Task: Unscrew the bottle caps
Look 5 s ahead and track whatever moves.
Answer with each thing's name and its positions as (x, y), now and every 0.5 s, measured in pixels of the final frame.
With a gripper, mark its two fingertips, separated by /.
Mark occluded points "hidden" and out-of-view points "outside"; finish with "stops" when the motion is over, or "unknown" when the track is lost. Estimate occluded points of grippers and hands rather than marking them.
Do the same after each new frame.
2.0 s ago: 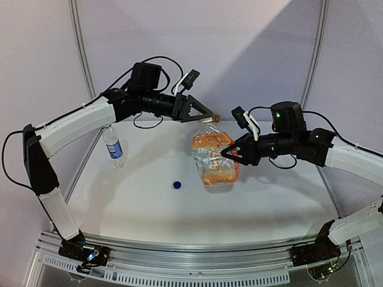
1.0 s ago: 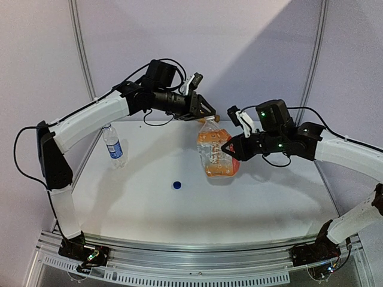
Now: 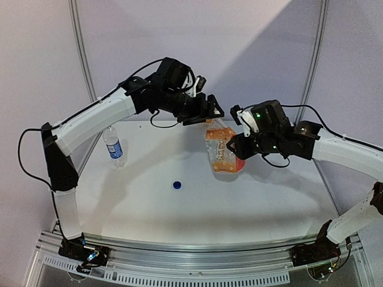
large clear bottle with orange label: (224, 148) (221, 151) (219, 154) (217, 156) (216, 157) (217, 157) (223, 152) (226, 149) (228, 152) (218, 159) (216, 157)
white bottle cap: (215, 113) (212, 115) (210, 117) (208, 119) (207, 120) (207, 120) (212, 118) (215, 116) (219, 118) (209, 122) (208, 119)
robot's left gripper: (206, 120)/(224, 115) (197, 104)/(209, 101) (207, 104)/(212, 103) (209, 112)/(213, 111) (213, 116)/(216, 115) (213, 117)/(216, 116) (214, 116)/(220, 113) (216, 121)/(228, 115) (198, 114)/(212, 109) (208, 109)/(212, 108) (210, 111)/(212, 110)
robot's right gripper: (228, 146)/(235, 143) (232, 154)/(238, 150) (226, 154)/(231, 150) (225, 155)/(229, 150) (223, 156)/(228, 152) (223, 156)/(228, 152) (228, 146)/(236, 143) (229, 145)/(237, 142) (234, 150)/(241, 147) (225, 158)/(229, 154) (223, 156)/(227, 152)

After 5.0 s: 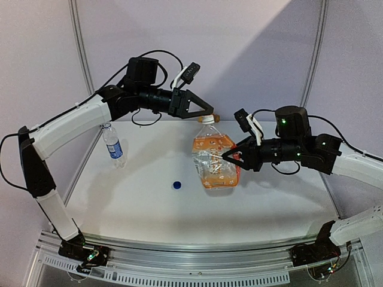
large clear bottle with orange label: (215, 157) (215, 158) (215, 160) (214, 157) (214, 157) (215, 145) (221, 152) (228, 148) (219, 158) (216, 158) (214, 159)
white bottle cap: (208, 119) (208, 120) (206, 121) (205, 120) (206, 120) (205, 110) (209, 118) (220, 115) (211, 120) (208, 119) (206, 120)
robot's left gripper: (210, 112)/(212, 111) (211, 114)/(214, 113) (212, 115)/(213, 114) (211, 116)/(216, 115) (213, 116)/(215, 116) (209, 109)/(214, 107) (210, 120)/(216, 117) (191, 120)/(206, 113) (191, 111)/(195, 109) (204, 117)/(205, 116) (208, 116)/(209, 114)
robot's right gripper: (223, 156)/(227, 152) (223, 156)/(227, 152) (223, 158)/(227, 153) (220, 155)/(225, 151) (221, 156)/(226, 152) (221, 142)/(227, 139) (225, 148)/(232, 145) (233, 146)/(240, 144) (226, 158)/(231, 154) (223, 157)/(227, 154) (222, 157)/(225, 153)

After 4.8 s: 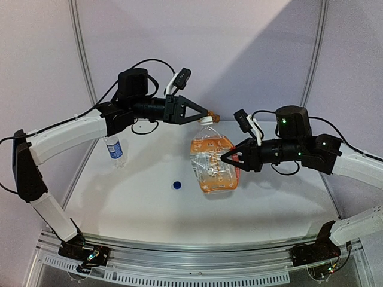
large clear bottle with orange label: (214, 160) (213, 158) (214, 150) (217, 145) (221, 147) (213, 152) (209, 153) (210, 154) (216, 148) (222, 145) (221, 149)
white bottle cap: (206, 120) (206, 118) (205, 112) (207, 111) (212, 114) (205, 113) (202, 113) (202, 113) (206, 112) (211, 112) (212, 114)
robot's left gripper: (207, 115)/(207, 114) (209, 116)/(209, 115) (206, 105)/(209, 103) (206, 116)/(212, 113) (195, 110)/(210, 105) (182, 108)/(187, 106) (198, 112)/(200, 110) (203, 111)/(204, 111) (206, 101)/(211, 99) (207, 112)/(217, 108) (192, 108)/(207, 103)
robot's right gripper: (222, 158)/(226, 154) (221, 157)/(225, 153) (219, 140)/(225, 137) (221, 145)/(228, 142) (226, 145)/(233, 143) (221, 152)/(226, 148) (217, 152)/(221, 148) (217, 153)/(221, 149) (220, 136)/(227, 133) (224, 142)/(231, 139) (229, 145)/(236, 143)

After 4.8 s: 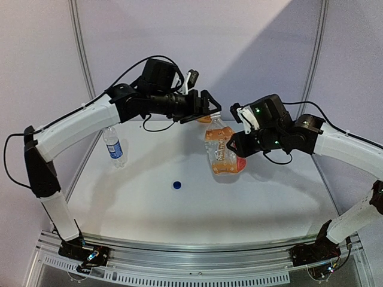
large clear bottle with orange label: (224, 148) (217, 151) (212, 149) (211, 151) (210, 152) (210, 153) (211, 151) (212, 143) (214, 149) (216, 158) (216, 164)
white bottle cap: (215, 114) (210, 114) (206, 109) (205, 110) (204, 111) (204, 112) (203, 112) (200, 108) (192, 133) (175, 177) (166, 202)
robot's left gripper: (204, 114)/(220, 108) (190, 105)/(199, 104) (200, 107)/(204, 106) (206, 111)/(208, 110) (206, 110)/(208, 110) (205, 109)/(208, 108) (206, 111)/(208, 110) (200, 109)/(205, 106) (195, 107)/(210, 99) (182, 108)/(195, 105) (192, 120)/(198, 122)
robot's right gripper: (228, 145)/(235, 143) (224, 151)/(230, 148) (220, 149)/(224, 145) (220, 150)/(223, 146) (219, 150)/(223, 147) (219, 152)/(222, 148) (218, 152)/(222, 148) (215, 141)/(223, 138) (218, 148)/(225, 145) (226, 156)/(231, 152) (222, 164)/(226, 159)

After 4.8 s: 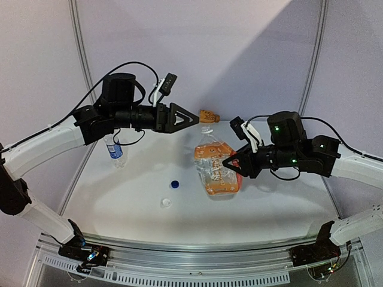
large clear bottle with orange label: (217, 164) (215, 165) (212, 167) (210, 168) (210, 168) (210, 169) (196, 165) (170, 158) (141, 160) (136, 160) (135, 162)
robot's left gripper: (189, 120)/(198, 120) (196, 123)/(200, 126) (201, 128)/(203, 130) (205, 127)/(206, 129) (205, 130)/(206, 132) (205, 134)/(206, 135) (201, 134)/(204, 136) (170, 130)/(177, 131) (136, 137)/(144, 137) (131, 140)/(139, 139) (128, 142)/(137, 141)
robot's right gripper: (223, 164)/(228, 159) (219, 165)/(224, 159) (218, 166)/(221, 161) (218, 167)/(221, 161) (218, 167)/(221, 161) (219, 168)/(222, 162) (213, 174)/(226, 159) (219, 164)/(238, 150) (221, 163)/(241, 151) stops

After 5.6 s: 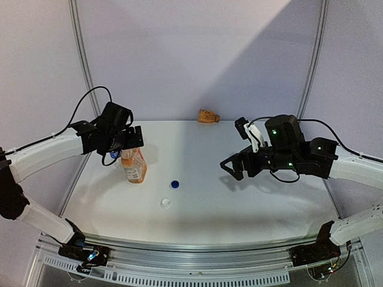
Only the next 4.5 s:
robot's left gripper: (118, 142)/(141, 137) (114, 124)/(138, 119) (113, 107)/(136, 101) (142, 100)/(162, 93) (165, 99)/(182, 91) (186, 104)/(198, 96) (185, 106)/(196, 97) (182, 102)/(193, 94) (175, 103)/(188, 94) (171, 105)/(184, 98)
robot's right gripper: (221, 165)/(241, 154) (219, 150)/(242, 141) (224, 108)/(244, 115) (227, 96)/(238, 110) (226, 91)/(232, 102) (229, 103)/(233, 112) (228, 103)/(232, 111) (223, 114)/(226, 121) (217, 115)/(219, 121) (200, 125)/(202, 128)

